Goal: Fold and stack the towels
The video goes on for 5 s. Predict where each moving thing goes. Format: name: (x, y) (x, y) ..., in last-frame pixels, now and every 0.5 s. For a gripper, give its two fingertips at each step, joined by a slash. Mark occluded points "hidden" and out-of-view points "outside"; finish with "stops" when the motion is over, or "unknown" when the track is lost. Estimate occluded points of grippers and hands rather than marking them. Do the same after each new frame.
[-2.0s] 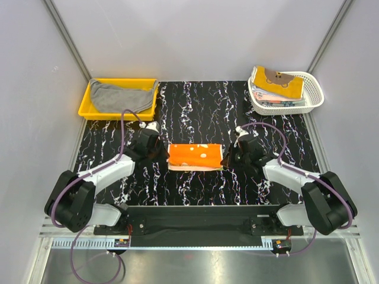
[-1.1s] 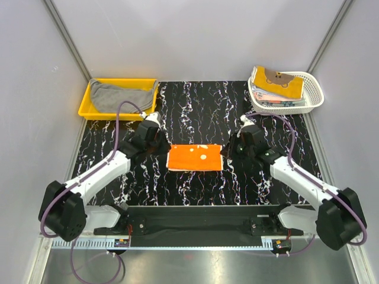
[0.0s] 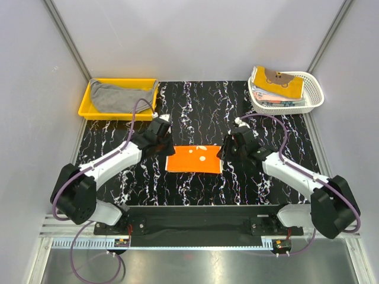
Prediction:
orange polka-dot towel: (194, 159) (194, 159) (195, 159) (201, 154) (229, 113) (243, 87) (243, 76) (244, 70) (245, 65) (262, 69) (281, 75)
robot's left gripper: (175, 152)/(175, 152) (195, 159)/(195, 159) (198, 162)/(198, 162) (202, 136)/(202, 136) (170, 138)/(171, 138) (163, 142)/(164, 142) stops
robot's right gripper: (218, 155)/(224, 156) (216, 158)/(226, 159) (216, 158)/(219, 158) (223, 152)/(223, 152) (249, 100)/(249, 100) (255, 72)/(255, 72) (258, 59)/(258, 59) (260, 53)/(260, 53) (264, 47)/(264, 47) (284, 47)/(284, 47) (292, 82)/(293, 82)

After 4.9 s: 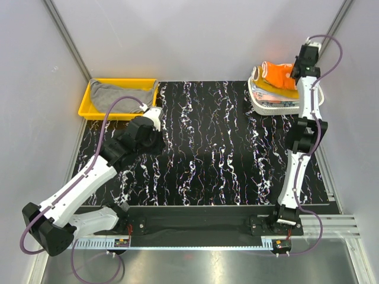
robot's left gripper: (164, 145)/(165, 145) (164, 145)/(166, 145) (164, 145)/(165, 145) (164, 144)/(165, 145) (163, 145)/(164, 145) (163, 145)/(164, 145) (163, 146)/(164, 146) (162, 145)/(163, 145) (162, 145)/(163, 145) (144, 114)/(154, 112) (123, 102)/(137, 97)
robot's right gripper: (298, 75)/(298, 75) (290, 82)/(302, 86) (298, 66)/(311, 71) (281, 74)/(287, 76) (281, 83)/(288, 86) (290, 77)/(298, 80) (294, 79)/(304, 81) (289, 73)/(299, 75) (278, 81)/(286, 84) (275, 78)/(286, 83) (247, 70)/(260, 75)

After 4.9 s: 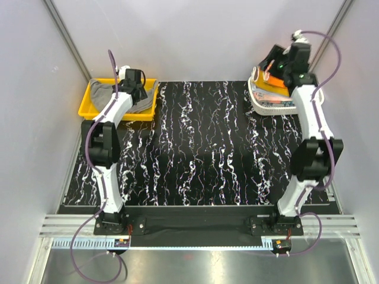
gray towel: (121, 98) (121, 98) (121, 98) (128, 93) (149, 81) (173, 119) (190, 158) (192, 162) stops
robot's left gripper: (125, 102)/(139, 97) (123, 106)/(135, 101) (132, 106)/(133, 105) (129, 77)/(129, 77) (151, 51)/(151, 51) (187, 90)/(187, 90) (215, 191)/(217, 192) (165, 140)/(177, 137) (146, 135)/(156, 131) (146, 127)/(155, 124) (150, 123)/(157, 121)
robot's right gripper: (260, 65)/(272, 70) (235, 92)/(246, 95) (234, 91)/(244, 94) (233, 90)/(243, 93) (234, 87)/(244, 90) (243, 85)/(254, 88) (242, 113)/(252, 116) (215, 116)/(224, 118) (209, 131)/(217, 132) (210, 132)/(218, 134) (206, 132)/(212, 133)

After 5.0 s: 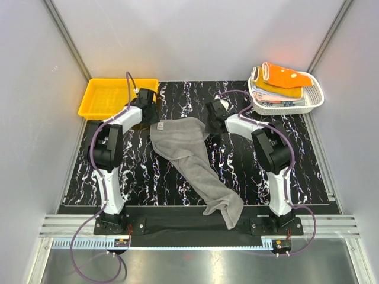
gray towel: (192, 162) (192, 162) (197, 141) (210, 108) (205, 100) (199, 99) (193, 98) (187, 86) (203, 110) (205, 129) (202, 125)
robot's left gripper: (151, 123)/(156, 122) (153, 118)/(153, 118) (149, 104)/(149, 104) (147, 89)/(147, 89) (113, 71)/(113, 71) (124, 52)/(124, 52) (137, 46)/(137, 46) (92, 64)/(92, 64) (116, 35)/(116, 35) (163, 48)/(163, 48) (166, 59)/(166, 59)
robot's right gripper: (207, 132)/(211, 132) (214, 130)/(214, 130) (229, 107)/(229, 107) (260, 66)/(260, 66) (291, 53)/(291, 53) (285, 42)/(285, 42) (246, 40)/(246, 40) (303, 44)/(303, 44) (289, 28)/(289, 28) (246, 51)/(246, 51) (242, 61)/(242, 61)

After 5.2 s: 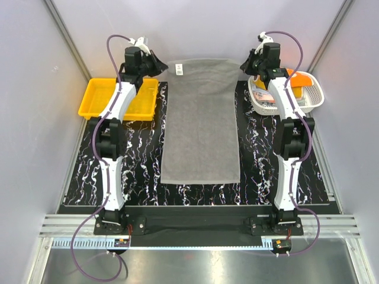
gray towel: (201, 123) (201, 139) (201, 144) (201, 147) (201, 149) (201, 152) (201, 154) stops
robot's left gripper: (166, 66)/(166, 66) (162, 91)/(162, 91) (163, 118)/(163, 118) (162, 131)/(162, 131) (160, 143)/(160, 143) (159, 147)/(159, 147) (157, 145)/(157, 145) (159, 163)/(159, 163) (159, 159)/(159, 159) (157, 162)/(157, 162) (159, 177)/(159, 177)
robot's right gripper: (241, 67)/(241, 67) (242, 97)/(242, 97) (243, 118)/(243, 118) (241, 130)/(241, 130) (243, 143)/(243, 143) (244, 149)/(244, 149) (246, 144)/(246, 144) (244, 163)/(244, 163) (245, 157)/(245, 157) (245, 163)/(245, 163) (243, 174)/(243, 174)

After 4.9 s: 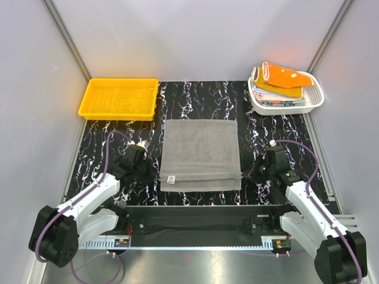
robot's left gripper: (159, 176)/(159, 176) (159, 174)/(159, 174) (156, 179)/(160, 178) (164, 165)/(167, 164) (166, 178)/(169, 177) (165, 184)/(168, 183) (164, 187)/(168, 186) (166, 125)/(172, 124) (160, 126)/(167, 125) (159, 124)/(168, 123) (161, 123)/(170, 122)
robot's right gripper: (243, 175)/(243, 175) (244, 172)/(244, 172) (244, 173)/(247, 176) (241, 165)/(245, 167) (241, 170)/(244, 172) (242, 173)/(245, 175) (239, 162)/(243, 164) (232, 118)/(236, 120) (234, 123)/(238, 124) stops

